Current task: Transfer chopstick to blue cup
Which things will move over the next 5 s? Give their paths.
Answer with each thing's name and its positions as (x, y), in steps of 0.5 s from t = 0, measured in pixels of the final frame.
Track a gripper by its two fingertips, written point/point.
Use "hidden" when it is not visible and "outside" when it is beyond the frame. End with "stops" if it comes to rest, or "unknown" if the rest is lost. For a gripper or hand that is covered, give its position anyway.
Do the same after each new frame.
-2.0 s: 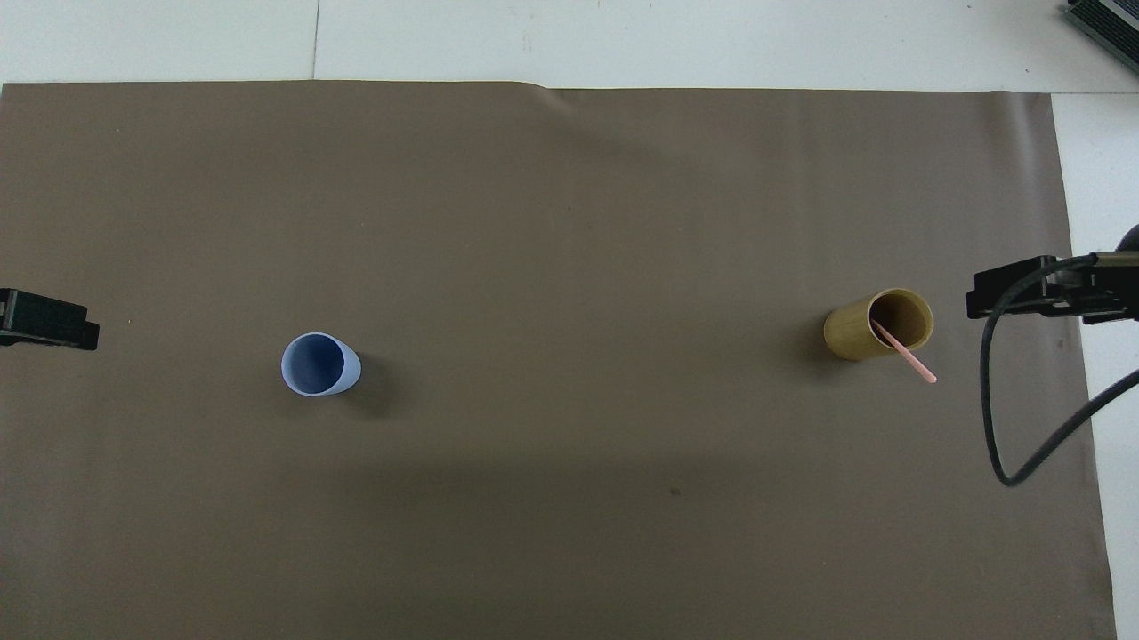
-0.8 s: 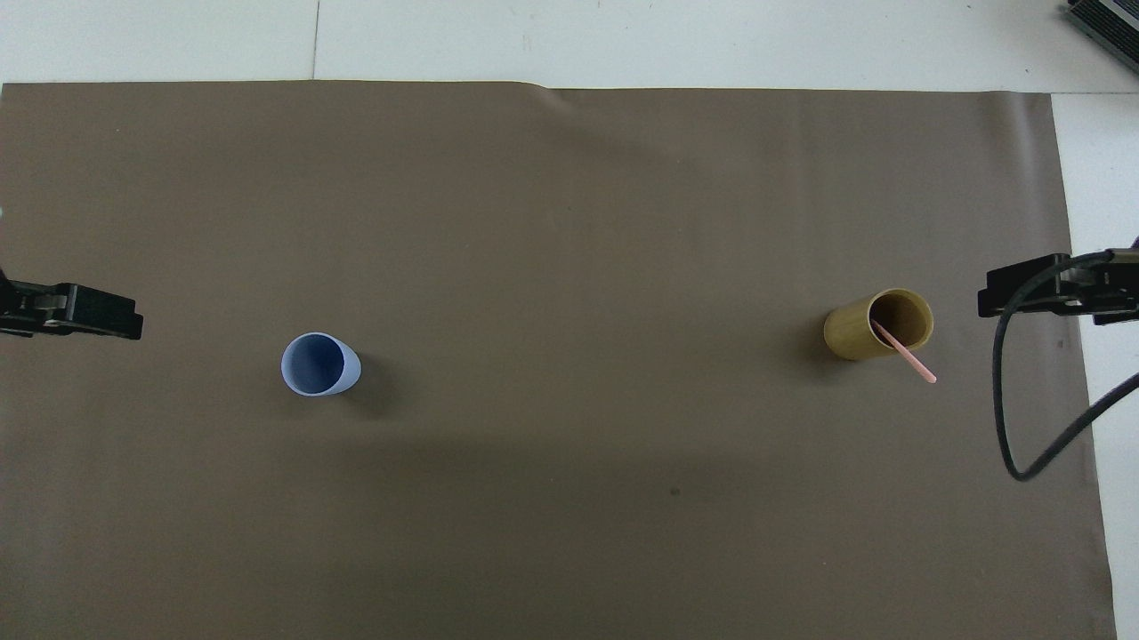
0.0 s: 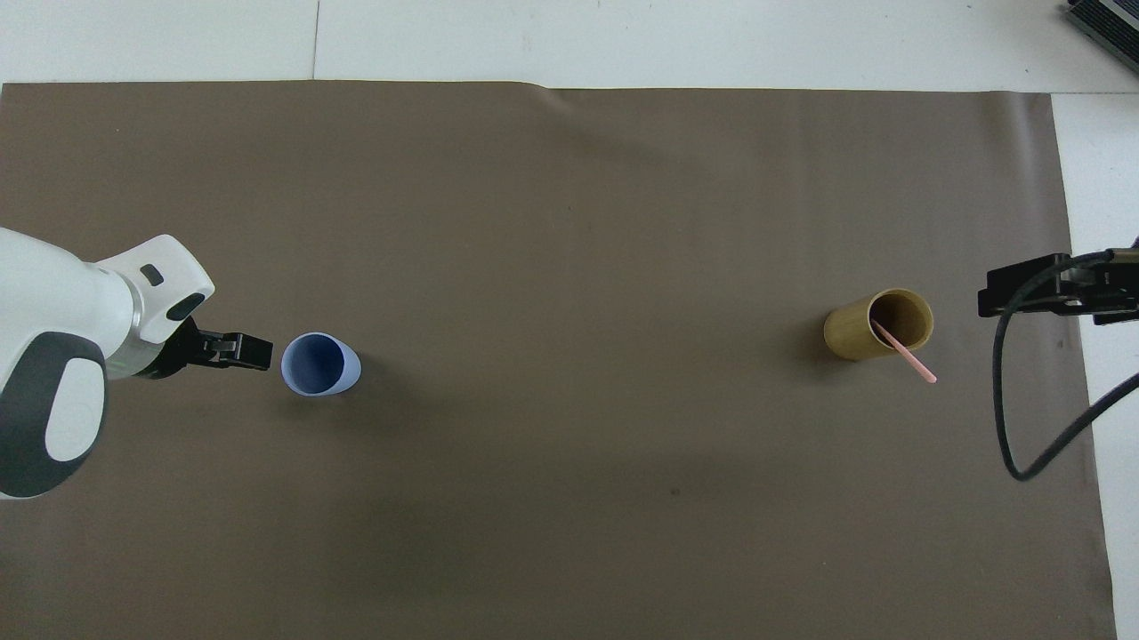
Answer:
blue cup: (320, 364) (320, 364) (320, 364) (320, 361) (317, 350) (347, 343) (477, 342) (560, 348) (573, 358) (570, 362) (571, 368)
robot's left gripper: (273, 376)/(199, 374) (322, 373)/(254, 378) (323, 373)/(256, 379) (319, 372)/(276, 376) (290, 362)/(286, 362) (313, 339)/(309, 340) (490, 355)/(487, 356) (539, 366)/(536, 367) (547, 371)/(543, 372) (556, 373)/(536, 379) (552, 346)/(485, 368)
robot's right gripper: (1097, 310)/(988, 304) (1097, 310)/(988, 304) (1097, 310)/(988, 304) (1097, 310)/(988, 304) (1097, 310)/(988, 304) (1097, 310)/(988, 304) (1097, 310)/(988, 304) (1097, 310)/(988, 304) (1097, 310)/(988, 304) (1084, 330)/(979, 322) (1040, 346)/(949, 336)

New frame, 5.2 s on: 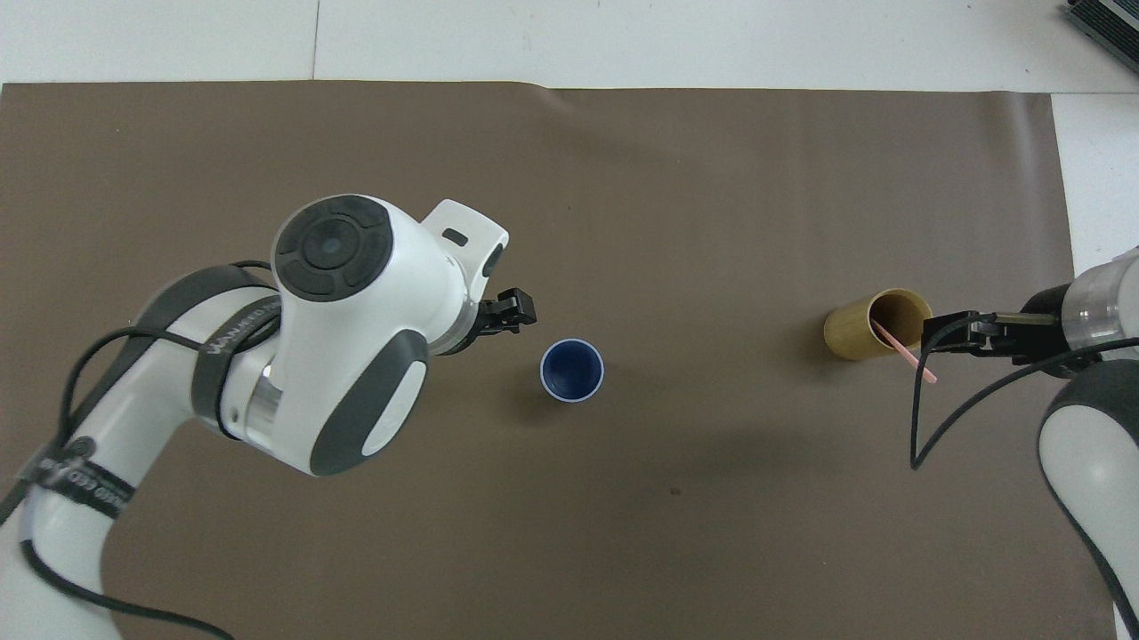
pink chopstick: (897, 347) (897, 347) (897, 347) (898, 345) (909, 344) (934, 356) (831, 359) (638, 353) (576, 370) (568, 378) (562, 397)
robot's left gripper: (503, 333)/(430, 354) (321, 340)/(240, 353) (194, 346)/(111, 354) (119, 343)/(21, 349) (97, 340)/outside (104, 343)/(1, 348) (93, 368)/outside (86, 374)/outside stops
robot's right gripper: (1011, 354)/(926, 345) (964, 373)/(901, 374) (946, 377)/(905, 382) (929, 362)/(923, 363) (956, 361)/(949, 362) (1002, 379)/(993, 380) (852, 376)/(844, 373) (643, 355)/(638, 348) (576, 378)/(572, 371) (576, 394)/(571, 388) (579, 396)/(571, 385)

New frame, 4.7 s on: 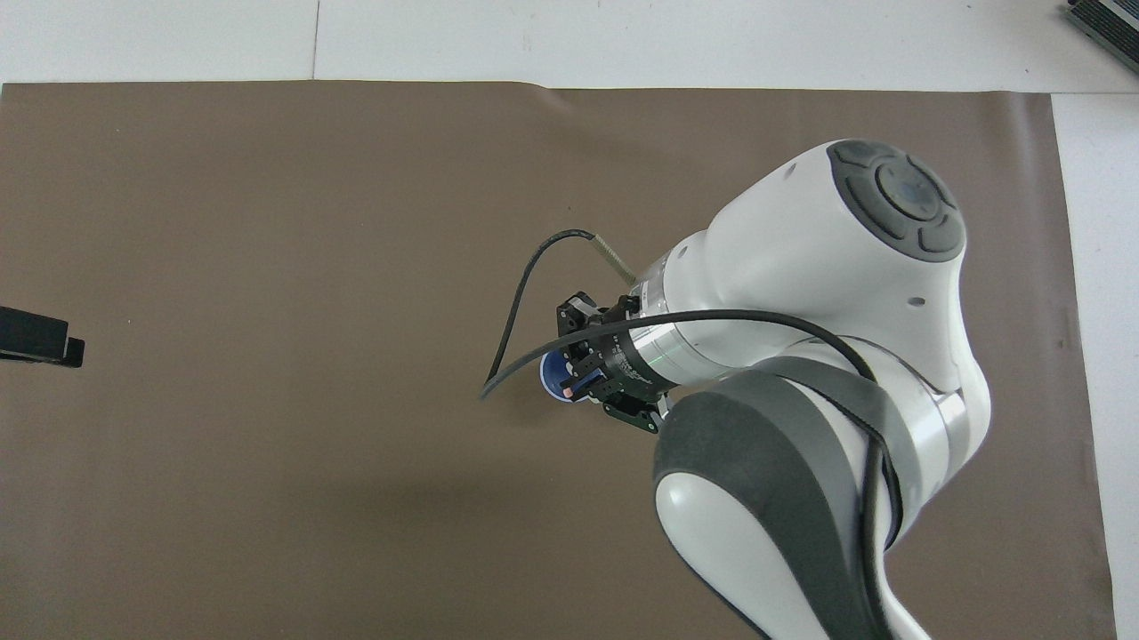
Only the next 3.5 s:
pink chopstick: (568, 380) (558, 407) stops
robot's right gripper: (577, 395)/(571, 387) (581, 397)/(570, 383) (657, 389)/(622, 358) (856, 355)/(763, 324) (976, 317)/(869, 311) (1073, 320)/(962, 316) (1082, 338)/(973, 333) (1076, 346)/(967, 337)

